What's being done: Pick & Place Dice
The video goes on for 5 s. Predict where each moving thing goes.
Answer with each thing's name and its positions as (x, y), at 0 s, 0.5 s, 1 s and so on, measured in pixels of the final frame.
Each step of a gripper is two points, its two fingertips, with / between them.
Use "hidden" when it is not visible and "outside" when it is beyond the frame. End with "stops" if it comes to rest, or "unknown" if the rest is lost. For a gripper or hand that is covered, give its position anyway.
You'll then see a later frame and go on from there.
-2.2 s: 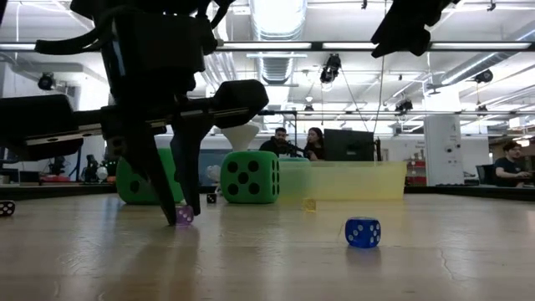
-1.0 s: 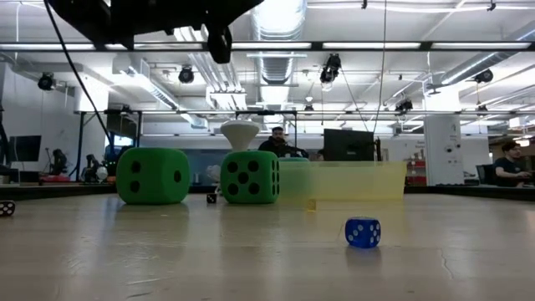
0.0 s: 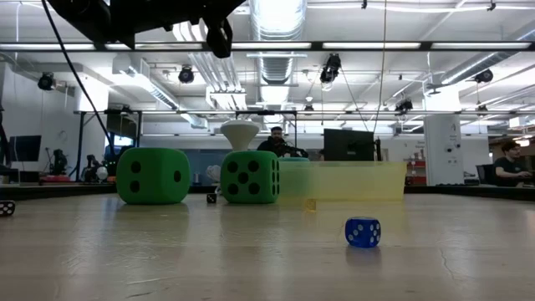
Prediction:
robot's left gripper: outside outside outside outside outside outside outside outside outside (220, 13)/(216, 0) (204, 55)/(200, 44)
robot's right gripper: outside outside outside outside outside outside outside outside outside (309, 31)/(310, 31) (321, 103)/(322, 104)

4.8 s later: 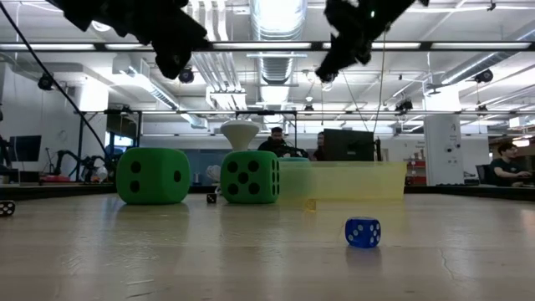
large green foam die: (250, 177) (250, 177) (250, 177) (250, 177) (250, 177) (250, 177) (250, 177) (249, 177) (237, 177) (238, 177) (243, 171)
robot's left gripper: (208, 45)/(204, 34) (197, 64)/(194, 55) (195, 71)/(191, 63) (195, 72)/(191, 64) (195, 76)/(191, 69) stops
robot's right gripper: (319, 79)/(320, 79) (325, 146)/(326, 146) (336, 172)/(336, 173) (342, 173)/(345, 174) (323, 131)/(319, 131) (300, 132)/(286, 125) (282, 144)/(264, 130) (275, 159)/(254, 140) (261, 194)/(245, 174) (254, 177)/(252, 174) (255, 165)/(254, 163)

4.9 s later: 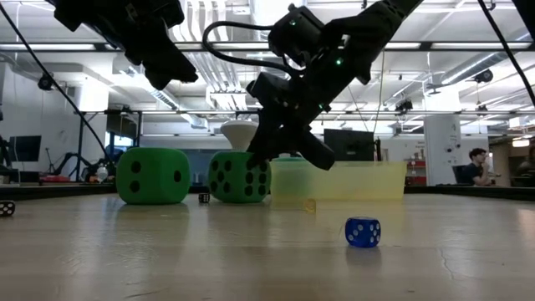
large green foam die: (240, 177) (252, 152) (268, 112) (295, 126) (322, 140) (342, 155) (333, 175) stops
robot's right gripper: (255, 175)/(254, 173) (262, 127)/(262, 127) (280, 91)/(280, 90) (310, 109)/(310, 109) (339, 109)/(339, 109) (339, 137)/(339, 137) (330, 157)/(330, 156) (328, 152)/(327, 151) (334, 139)/(334, 136) (334, 78)/(331, 84) (329, 102)/(323, 106)

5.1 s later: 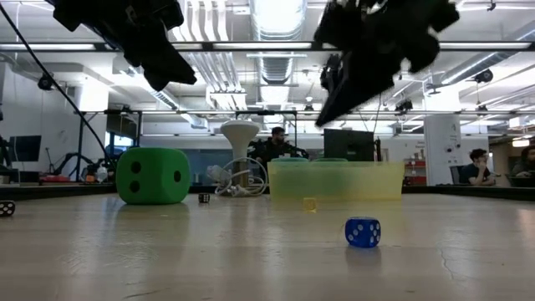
robot's left gripper: (195, 81)/(192, 75) (198, 91)/(196, 85) (193, 98)/(191, 93) (191, 104)/(188, 99) (191, 104)/(188, 99) (191, 104)/(188, 99) (193, 102)/(190, 97) (201, 97)/(199, 93) stops
robot's right gripper: (324, 125)/(319, 128) (315, 166)/(310, 166) (312, 190)/(308, 188) (309, 210)/(305, 207) (311, 212)/(310, 211) (318, 175)/(317, 174) (336, 127)/(336, 128) (352, 155)/(353, 156) (349, 174)/(349, 174) (352, 175)/(352, 175) (350, 174)/(354, 175)

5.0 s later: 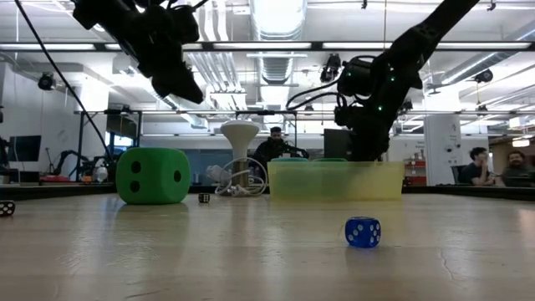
robot's left gripper: (201, 101)/(200, 97) (200, 101)/(200, 97) (200, 101)/(199, 97) (200, 101)/(199, 95) (200, 101)/(198, 96) (200, 100)/(199, 94) (202, 122)/(199, 120) (214, 151)/(208, 154) (209, 176)/(201, 179) (212, 176)/(205, 179) (224, 163)/(221, 167)
robot's right gripper: (350, 174)/(354, 175) (351, 173)/(357, 175) (357, 178)/(364, 179) (343, 165)/(353, 170) (348, 168)/(357, 173) (348, 164)/(358, 167) (349, 113)/(356, 119) (391, 53)/(391, 72) (399, 64)/(400, 81) (396, 63)/(398, 80) (396, 56)/(396, 75)

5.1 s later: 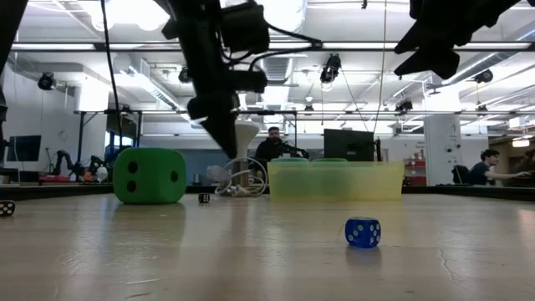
small black die: (204, 198) (204, 198) (204, 198) (204, 198) (204, 198) (203, 198) (201, 199) (212, 185) (252, 150) (279, 134) (280, 137)
robot's left gripper: (233, 153)/(231, 157) (223, 159)/(214, 165) (218, 176)/(199, 185) (214, 184)/(194, 194) (214, 195)/(195, 204) (206, 198)/(192, 203) (201, 200)/(195, 202) (205, 197)/(202, 198) (256, 137)/(255, 137) (272, 130)/(273, 130) (278, 149)/(278, 149)
robot's right gripper: (396, 55)/(396, 74) (401, 50)/(399, 71) (401, 50)/(399, 70) (399, 47)/(397, 68) (401, 39)/(398, 62) (401, 37)/(398, 61) (403, 33)/(399, 57) (402, 32)/(399, 57) (402, 32)/(399, 57) (397, 22)/(393, 48) (392, 16)/(388, 44)

